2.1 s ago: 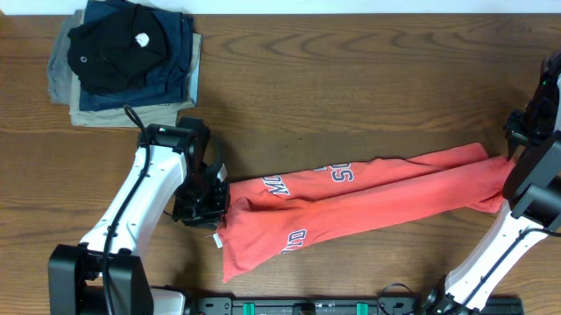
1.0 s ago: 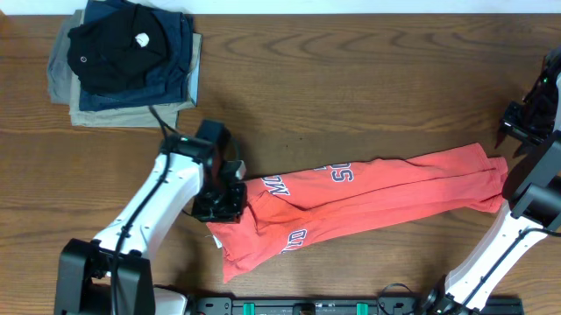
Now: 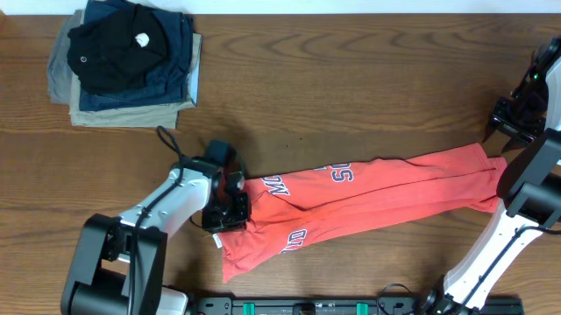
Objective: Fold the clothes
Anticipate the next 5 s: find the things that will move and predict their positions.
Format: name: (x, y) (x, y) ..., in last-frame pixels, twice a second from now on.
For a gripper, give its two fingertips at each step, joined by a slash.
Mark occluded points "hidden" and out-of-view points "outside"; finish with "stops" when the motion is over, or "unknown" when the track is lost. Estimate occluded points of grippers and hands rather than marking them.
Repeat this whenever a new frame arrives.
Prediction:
red printed T-shirt: (353, 199) (326, 195) (284, 194) (284, 194) (284, 194) (284, 194) (283, 195) (296, 194) (321, 192) (306, 194) (291, 195)
robot's left gripper: (244, 225)/(245, 225) (203, 202)/(203, 202) (131, 179)/(152, 162) (126, 200)/(159, 170) (129, 208)/(162, 178) stops
robot's right gripper: (485, 142)/(502, 151) (481, 143)/(499, 153) (476, 139)/(494, 151) (459, 136)/(498, 160) (428, 169)/(461, 193) (421, 185)/(453, 210) (416, 180)/(442, 201) (420, 200)/(420, 200) (476, 174)/(476, 174) (428, 155)/(428, 155) (349, 153)/(349, 153)

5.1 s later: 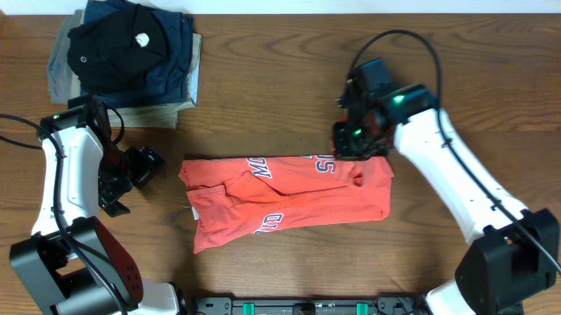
red printed T-shirt: (288, 195) (281, 196) (280, 197) (280, 197) (279, 197) (275, 196) (275, 196) (275, 196) (279, 195) (278, 195) (247, 193)
robot's left gripper: (129, 208)/(162, 178) (129, 208)/(162, 178) (129, 208)/(162, 178) (129, 208)/(162, 178) (130, 208)/(162, 178) (139, 203)/(170, 172) (157, 213)/(187, 185) (182, 224)/(207, 197) (202, 203)/(227, 184) (208, 200)/(209, 199) (170, 189)/(171, 188)
robot's right gripper: (337, 154)/(337, 154) (305, 174)/(311, 174) (292, 185)/(319, 183) (328, 178)/(328, 178) (309, 203)/(309, 203) (313, 190)/(336, 189) (384, 143)/(426, 155) (390, 143)/(432, 156) stops

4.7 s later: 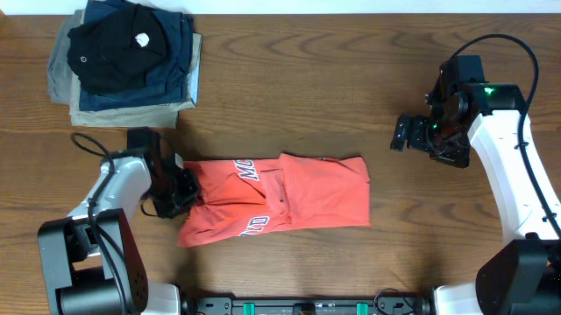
red printed T-shirt: (275, 195) (228, 191) (238, 192) (259, 198) (266, 196) stops
robot's left gripper: (198, 201)/(199, 201) (158, 170)/(159, 169) (212, 166)/(214, 165) (266, 185)/(267, 185) (291, 191)/(296, 191) (284, 195)/(303, 195) (227, 191)/(270, 186) (236, 189)/(272, 183) (255, 194)/(267, 192) (279, 196)/(280, 196) (306, 197)/(307, 197)

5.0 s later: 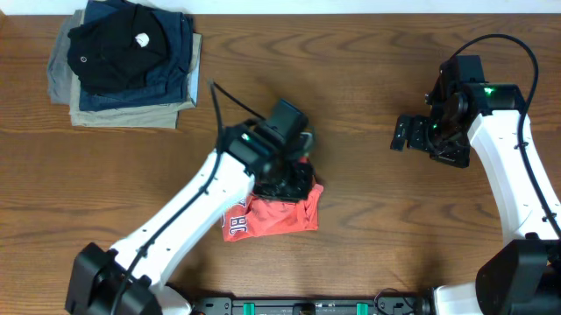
red printed T-shirt: (270, 196) (270, 196) (270, 196) (271, 196) (281, 199) stops
robot's left gripper: (306, 197)/(307, 197) (229, 196)/(257, 194) (243, 210)/(268, 206) (272, 209)/(273, 209) (297, 214)/(303, 215) (297, 210)/(322, 215) (299, 184)/(324, 187) (294, 179)/(313, 180) (295, 176)/(314, 177) (306, 174)/(307, 174) (324, 165)/(324, 165)
robot's right gripper: (392, 145)/(435, 158) (392, 145)/(435, 158) (392, 145)/(435, 158) (392, 145)/(435, 158) (392, 145)/(435, 158) (392, 145)/(435, 158) (392, 145)/(435, 158) (392, 145)/(435, 158) (392, 145)/(435, 158) (392, 141)/(435, 154) (392, 130)/(434, 143)

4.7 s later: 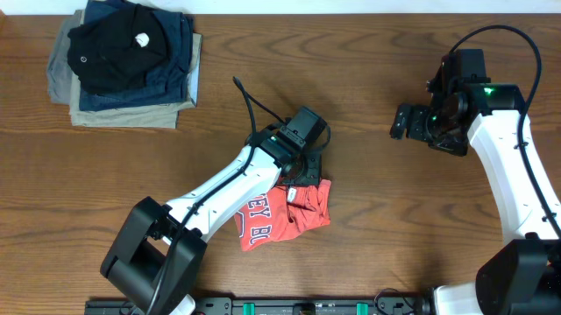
red printed T-shirt: (281, 199) (286, 198) (290, 196) (294, 194) (294, 194) (294, 194) (296, 195) stops
robot's left gripper: (308, 174)/(309, 174) (332, 159)/(333, 159) (343, 171)/(355, 172) (249, 180)/(274, 174) (279, 206)/(303, 205) (296, 211)/(319, 210) (323, 216)/(324, 216) (330, 215)/(362, 223) (245, 175)/(279, 169) (179, 184)/(211, 166) (179, 185)/(211, 167)
robot's right gripper: (392, 131)/(434, 143) (392, 127)/(434, 140) (407, 127)/(447, 143) (421, 132)/(458, 154) (412, 139)/(452, 158) (412, 139)/(452, 156) (409, 147)/(448, 163) (403, 146)/(440, 163) (379, 147)/(414, 159) (330, 169)/(348, 170) (311, 192)/(329, 193)

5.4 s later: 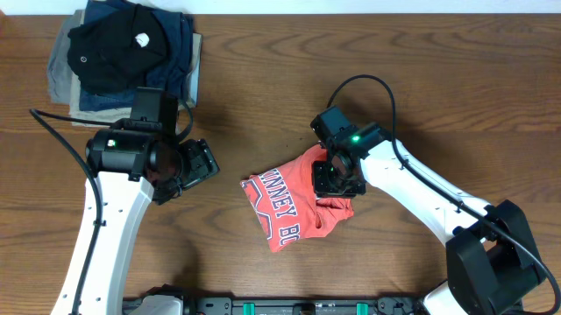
red printed T-shirt: (300, 195) (300, 195) (304, 192) (310, 190) (310, 190) (310, 190) (310, 190) (311, 190) (313, 189) (320, 190) (332, 193)
robot's right gripper: (318, 193)/(329, 193) (323, 197)/(326, 197) (339, 185)/(339, 185) (359, 176)/(367, 176) (351, 184)/(371, 184) (327, 212)/(354, 203) (332, 205)/(351, 198) (346, 205)/(348, 204) (365, 192)/(365, 192) (387, 193)/(387, 193) (401, 212)/(405, 212)

